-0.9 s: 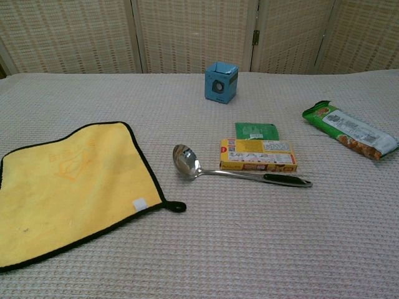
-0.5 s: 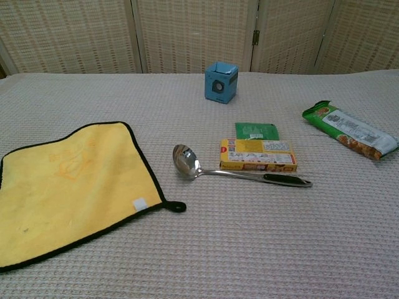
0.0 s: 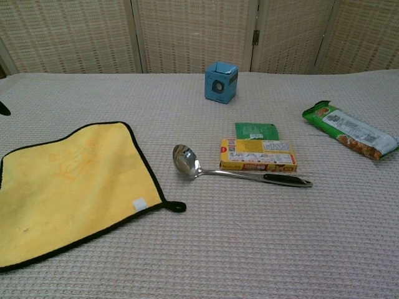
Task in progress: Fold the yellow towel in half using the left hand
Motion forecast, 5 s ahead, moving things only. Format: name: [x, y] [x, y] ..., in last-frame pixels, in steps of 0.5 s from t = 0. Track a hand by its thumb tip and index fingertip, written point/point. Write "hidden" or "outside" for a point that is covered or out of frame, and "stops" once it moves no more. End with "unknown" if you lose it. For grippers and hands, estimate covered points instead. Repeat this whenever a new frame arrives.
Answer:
yellow towel with dark green back: [70, 189] [70, 189] [70, 189] [70, 189] [70, 189] [70, 189] [70, 189] [70, 188] [69, 186] [64, 197] [60, 205]
left robot hand: [0, 130]/[9, 114] [68, 130]/[78, 120] [84, 112]/[90, 104] [99, 120]/[104, 111] [109, 124]/[113, 115] [113, 128]/[117, 119] [117, 133]/[117, 124] [120, 122]/[117, 115] [108, 130]/[104, 122] [67, 184]/[60, 177] [40, 226]/[31, 221]

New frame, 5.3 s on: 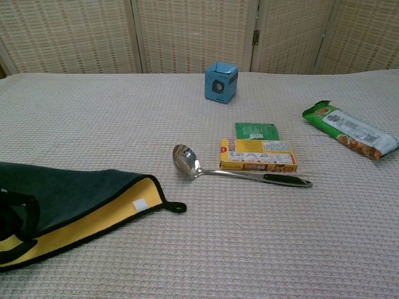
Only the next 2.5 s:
yellow towel with dark green back: [59, 207] [58, 209] [57, 210] [56, 211] [54, 213] [54, 214]
left robot hand: [36, 242]/[26, 237] [13, 251]/[6, 245] [3, 259]/[1, 253] outside [0, 230]/[9, 203] outside

